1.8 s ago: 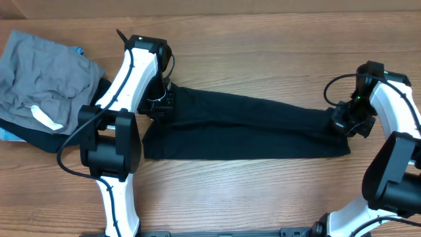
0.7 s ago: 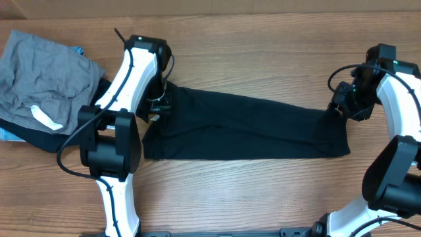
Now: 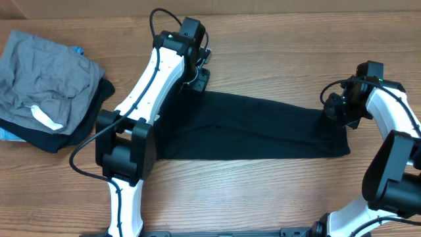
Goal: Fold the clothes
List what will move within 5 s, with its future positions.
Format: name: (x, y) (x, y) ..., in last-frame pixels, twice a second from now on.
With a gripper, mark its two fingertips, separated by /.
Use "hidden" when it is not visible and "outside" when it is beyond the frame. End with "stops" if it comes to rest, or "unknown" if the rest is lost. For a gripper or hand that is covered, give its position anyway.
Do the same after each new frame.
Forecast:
robot's left gripper: (187, 87)/(201, 91) (193, 94)/(206, 106) (195, 97)/(203, 111) (196, 108)/(199, 113) (196, 112)/(198, 115) (197, 105)/(204, 113) (195, 107)/(200, 116) (195, 117)/(195, 117) (200, 134)/(200, 134) (204, 139)/(205, 140) (203, 129)/(213, 139)

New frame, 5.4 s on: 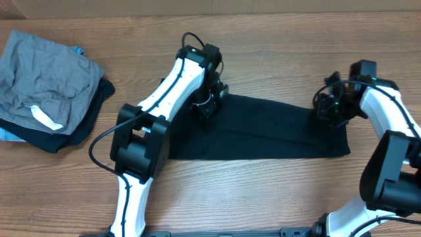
robot's left gripper: (204, 119)/(204, 119) (207, 97)/(214, 99) (208, 101)/(214, 103) stops
robot's right gripper: (308, 116)/(308, 116) (318, 126)/(324, 129) (335, 114)/(342, 118) (336, 117)/(336, 117) (354, 106)/(362, 110) (356, 124)/(366, 131) (333, 141)/(341, 151) (332, 153)/(342, 165) (331, 150)/(338, 160) (346, 148)/(346, 148) (351, 143)/(351, 143)

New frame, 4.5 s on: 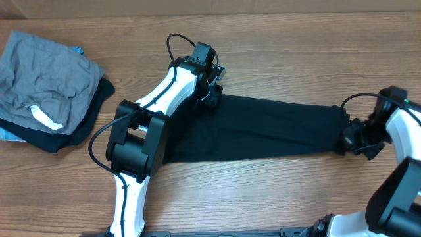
robot's left gripper: (208, 101)/(216, 104) (208, 101)/(216, 104) (208, 101)/(216, 104) (208, 102)/(216, 104) (210, 85)/(214, 86) (195, 137)/(196, 137) (181, 152)/(181, 152) (173, 149)/(173, 149) (170, 104)/(171, 104) (170, 112)/(178, 112) (169, 111)/(179, 111)
robot's right gripper: (346, 148)/(346, 148) (351, 143)/(351, 143) (345, 147)/(349, 151) (357, 143)/(358, 143) (344, 127)/(363, 145) (335, 124)/(336, 125) (331, 117)/(332, 117) (325, 112)/(335, 118) (328, 98)/(348, 108) (334, 110)/(364, 121) (327, 121)/(348, 127)

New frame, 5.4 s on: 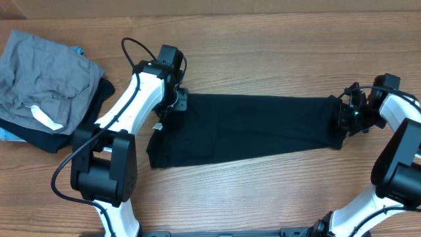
black garment: (243, 128) (251, 122) (278, 117) (269, 119) (260, 121) (256, 122) (256, 122) (256, 122) (256, 121) (256, 121) (273, 115)
robot's left gripper: (170, 110)/(179, 110) (169, 83)/(180, 83) (141, 66)/(156, 65) (125, 67)/(143, 64) (125, 65)/(143, 62) (124, 66)/(144, 62) (127, 67)/(146, 63) (154, 63)/(170, 62) (185, 82)/(192, 82) (261, 95)/(261, 95) (222, 90)/(222, 90)
robot's right gripper: (331, 123)/(332, 124) (347, 105)/(347, 105) (378, 93)/(379, 93) (317, 93)/(317, 93) (280, 103)/(281, 102) (270, 103)/(298, 96) (295, 103)/(316, 104) (293, 105)/(313, 106) (306, 100)/(326, 103) (304, 104)/(316, 106) (312, 107)/(312, 107)

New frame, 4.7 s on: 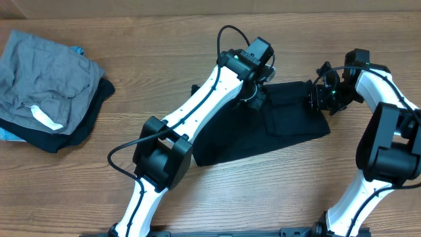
black garment: (257, 121) (283, 111) (297, 102) (284, 108) (278, 111) stops
robot's left gripper: (252, 104)/(252, 104) (197, 77)/(197, 77) (164, 74)/(165, 74) (160, 72)/(161, 72) (159, 73)/(162, 72) (208, 61)/(208, 61) (241, 80)/(241, 80) (247, 89)/(248, 89) (244, 99)/(245, 99) (237, 73)/(237, 73) (233, 90)/(233, 90)
robot's right gripper: (303, 105)/(314, 107) (338, 93)/(338, 93) (354, 68)/(354, 68) (283, 81)/(283, 80) (247, 106)/(263, 99) (269, 93)/(269, 93) (261, 124)/(261, 124) (259, 131)/(259, 131) stops

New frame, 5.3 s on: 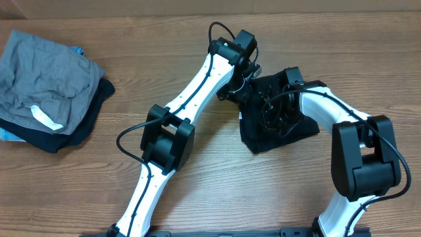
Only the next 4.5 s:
robot's left gripper: (241, 102)/(241, 102) (242, 106)/(242, 106) (240, 84)/(240, 84) (234, 84)/(234, 84) (246, 108)/(246, 108) (236, 91)/(236, 91) (226, 60)/(226, 60) (257, 83)/(257, 83) (251, 83)/(251, 83) (222, 54)/(222, 54)

